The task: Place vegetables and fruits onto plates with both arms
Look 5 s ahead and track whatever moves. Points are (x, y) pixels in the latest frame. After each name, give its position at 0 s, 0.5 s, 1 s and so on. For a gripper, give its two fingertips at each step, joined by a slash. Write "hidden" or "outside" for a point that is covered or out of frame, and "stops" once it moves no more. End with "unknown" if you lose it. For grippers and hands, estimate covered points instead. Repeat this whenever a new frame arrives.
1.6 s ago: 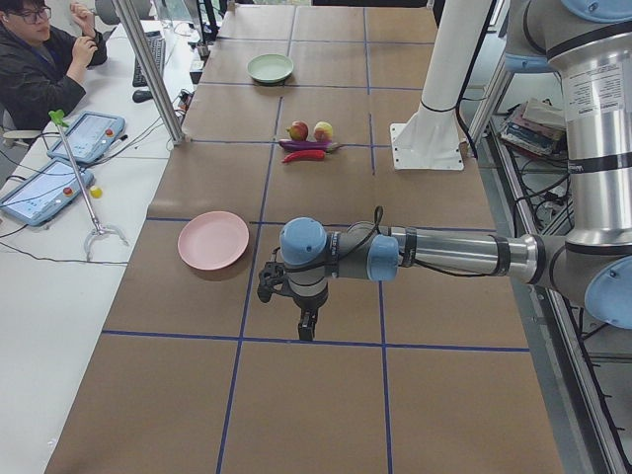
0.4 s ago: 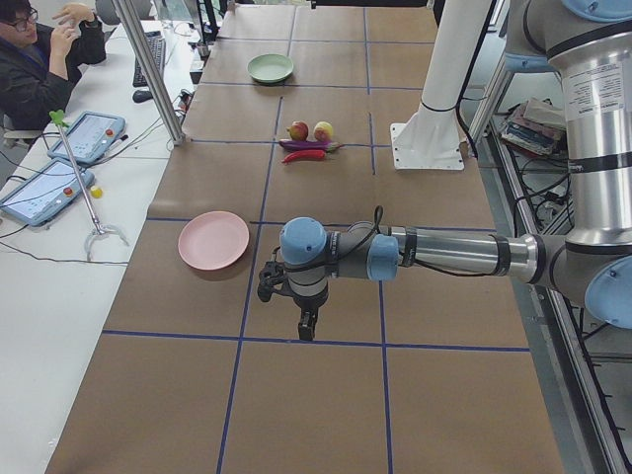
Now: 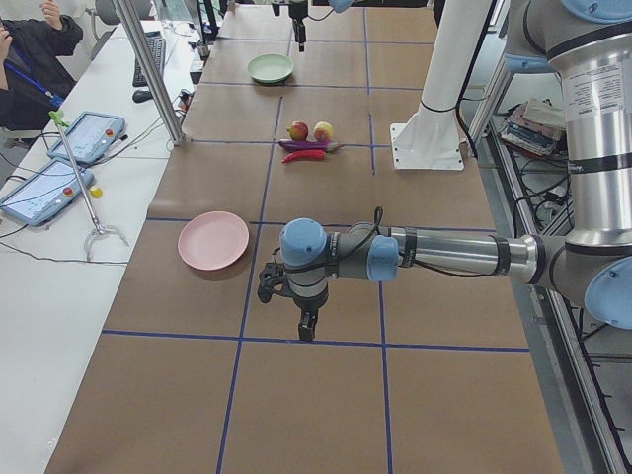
yellow-pink peach: (323, 131) (323, 131) (323, 131) (322, 129) (313, 111) (303, 93) (295, 80) (287, 72) (280, 65) (278, 65) hidden
robot's right gripper: (306, 65)/(303, 56) (316, 104)/(317, 92) (317, 129)/(320, 116) (320, 140)/(322, 126) (322, 137)/(323, 127) (307, 104)/(308, 94) (283, 68)/(282, 59) (279, 64)/(277, 57) (280, 68)/(276, 59) (274, 68)/(272, 60) (282, 105)/(283, 95)

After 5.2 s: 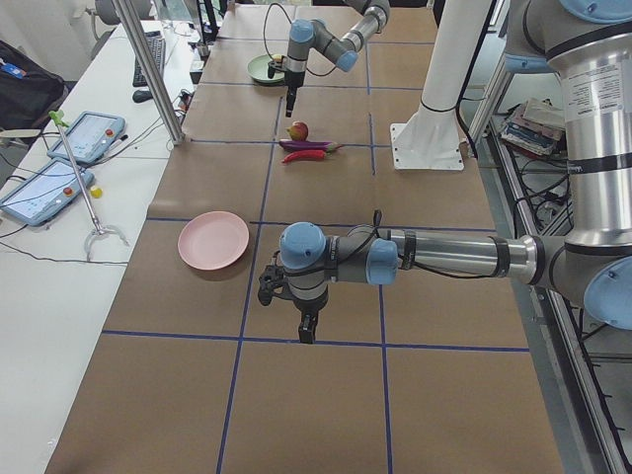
red pomegranate: (298, 131) (298, 131) (295, 127) (283, 111) (271, 95) (271, 86) (271, 78) (272, 70) stops
robot's left gripper: (311, 337)/(318, 304) (311, 338)/(318, 304) (311, 338)/(318, 304) (311, 338)/(318, 304) (312, 338)/(318, 304) (312, 338)/(319, 305) (312, 338)/(319, 304) (307, 333)/(315, 300) (272, 303)/(286, 272) (255, 254)/(266, 226) (280, 190)/(286, 167)
robot's right gripper: (288, 118)/(290, 107) (297, 133)/(300, 120) (297, 138)/(299, 125) (292, 134)/(294, 124) (271, 102)/(271, 92) (269, 70)/(267, 62) (272, 70)/(268, 60) (266, 53)/(264, 44) (281, 25)/(280, 18) (314, 14)/(313, 7) (327, 11)/(327, 3)

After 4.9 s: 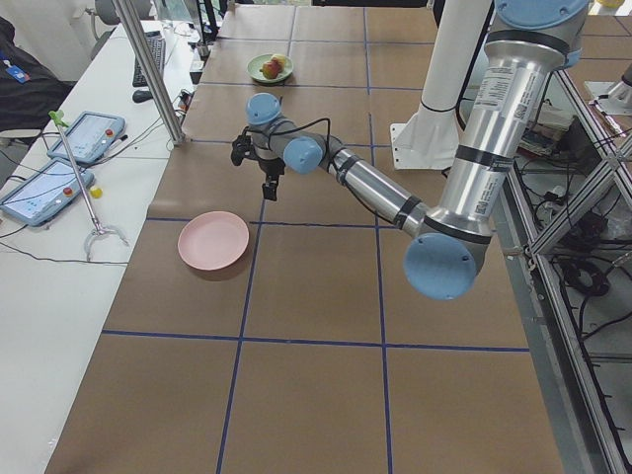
purple eggplant: hidden (308, 145) (308, 145) (308, 145) (308, 145) (291, 148) (266, 151) (239, 181) (212, 225) (210, 230) (209, 234)
robot's left gripper: (272, 202)/(280, 178) (301, 163)/(303, 145) (311, 151)/(310, 135) (318, 150)/(317, 134) (328, 152)/(327, 139) (324, 149)/(323, 143) (292, 149)/(291, 143) (245, 198)/(245, 193) (233, 231)/(233, 220) (238, 210)/(239, 190) (279, 169)/(278, 152)

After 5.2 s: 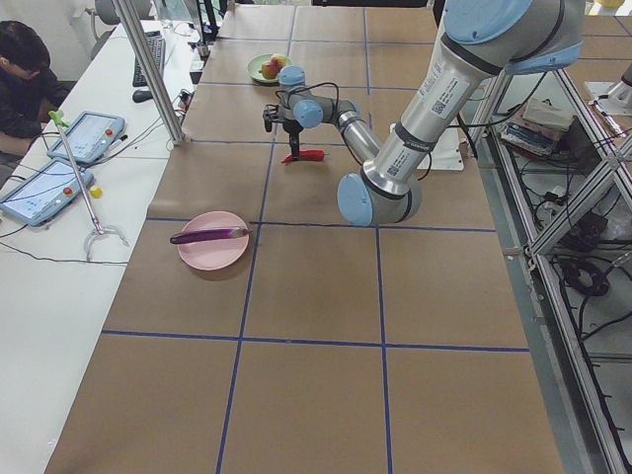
red chili pepper: (304, 155) (298, 155) (292, 154) (275, 166) (243, 196) (214, 223) stops
robot's left gripper: (296, 162)/(294, 145) (315, 158)/(314, 146) (314, 156)/(313, 151) (282, 161)/(282, 157) (235, 204)/(236, 199) (225, 220)/(227, 210) (216, 243)/(227, 220) (223, 294)/(237, 264) (286, 329)/(294, 296) (301, 332)/(307, 299) (304, 334)/(310, 300)

